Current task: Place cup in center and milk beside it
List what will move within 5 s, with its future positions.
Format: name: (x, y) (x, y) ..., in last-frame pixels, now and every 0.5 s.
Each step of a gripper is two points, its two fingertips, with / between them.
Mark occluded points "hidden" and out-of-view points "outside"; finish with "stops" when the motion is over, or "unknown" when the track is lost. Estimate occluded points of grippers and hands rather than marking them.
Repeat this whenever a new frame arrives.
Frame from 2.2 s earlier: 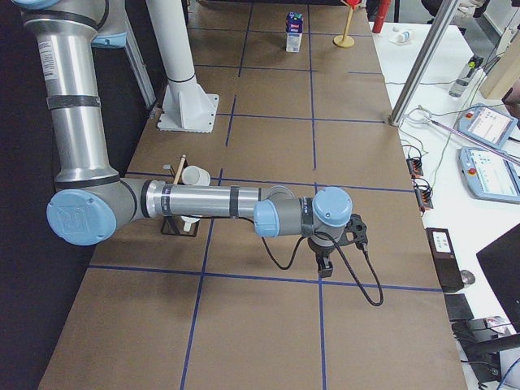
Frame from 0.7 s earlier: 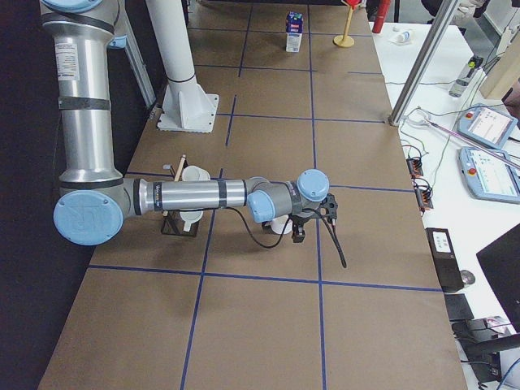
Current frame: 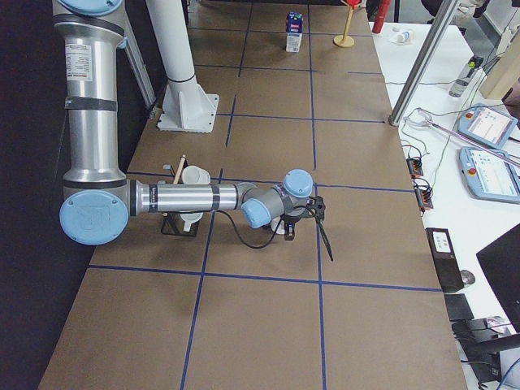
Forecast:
white cup: (281, 221) (290, 179) (299, 139) (305, 112) stops
blue and white milk carton: (294, 32) (294, 32) (294, 32) (294, 32) (294, 32) (294, 32) (295, 32) (297, 32) (299, 36) (300, 59) (301, 81)
robot's left gripper: outside/(291, 4) outside/(292, 3) outside/(292, 2) outside/(293, 1) outside/(295, 1) (297, 7)/(295, 13) (294, 14)/(292, 20) (291, 22)/(289, 28) (298, 24)/(297, 27) (298, 55)/(298, 58) (301, 83)/(300, 86)
robot's right gripper: (287, 219)/(287, 236) (289, 209)/(289, 211) (299, 134)/(299, 135) (304, 115)/(303, 116) (304, 110)/(302, 116) (325, 124)/(319, 142) (323, 150)/(320, 171) (322, 155)/(318, 176) stops

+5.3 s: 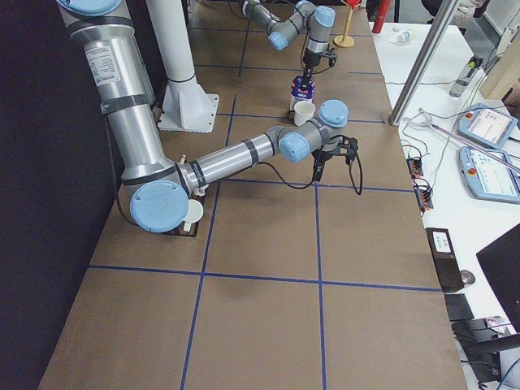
robot's left gripper: (301, 86)/(301, 90) (303, 82)/(303, 89) (308, 68)/(307, 75) (310, 32)/(307, 38) (313, 1)/(307, 8) outside outside stops
robot's right gripper: (319, 158)/(316, 179) (319, 157)/(316, 178) (319, 158)/(316, 179) (327, 173)/(324, 195) (330, 216)/(332, 243) (318, 245)/(324, 276) (315, 248)/(321, 279) (315, 248)/(320, 279) (315, 245)/(321, 275) (317, 237)/(324, 268) (317, 238)/(324, 268)

